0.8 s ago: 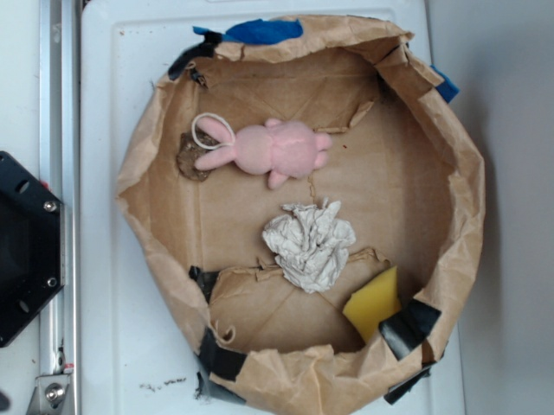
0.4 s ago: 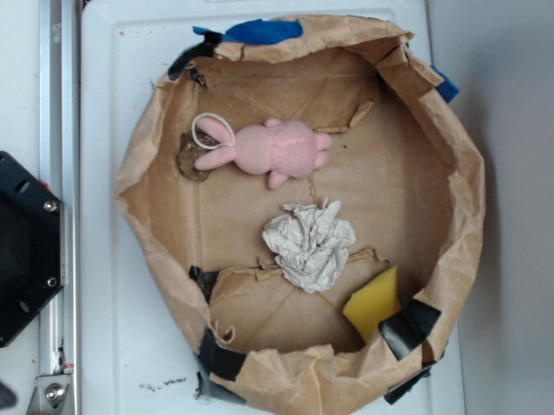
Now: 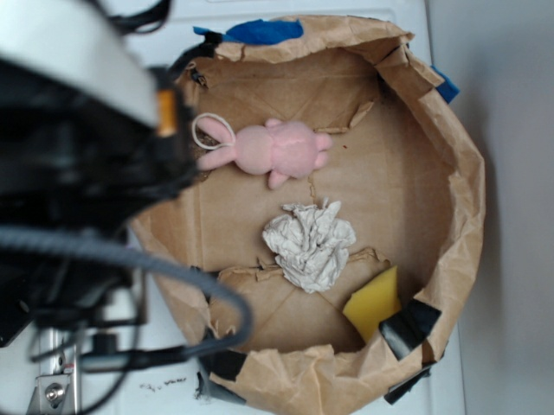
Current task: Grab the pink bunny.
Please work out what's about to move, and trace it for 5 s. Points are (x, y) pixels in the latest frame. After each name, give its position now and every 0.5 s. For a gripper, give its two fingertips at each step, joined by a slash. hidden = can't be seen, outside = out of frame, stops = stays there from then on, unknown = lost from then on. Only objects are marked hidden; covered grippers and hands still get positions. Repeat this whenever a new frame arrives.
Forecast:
pink plush bunny: (267, 150) (267, 150) (267, 150) (267, 150) (267, 150) (264, 156) (262, 161) (264, 163) (262, 166) (244, 184) (249, 178)
black robot gripper: (108, 238)/(151, 177) (229, 193)/(266, 138) (250, 174)/(287, 118) (266, 179)/(299, 127) (286, 173)/(316, 126) (272, 167)/(299, 123) (245, 167)/(267, 127) (231, 169)/(249, 134) (223, 178)/(241, 143) (207, 190)/(221, 161) (207, 184)/(222, 154)

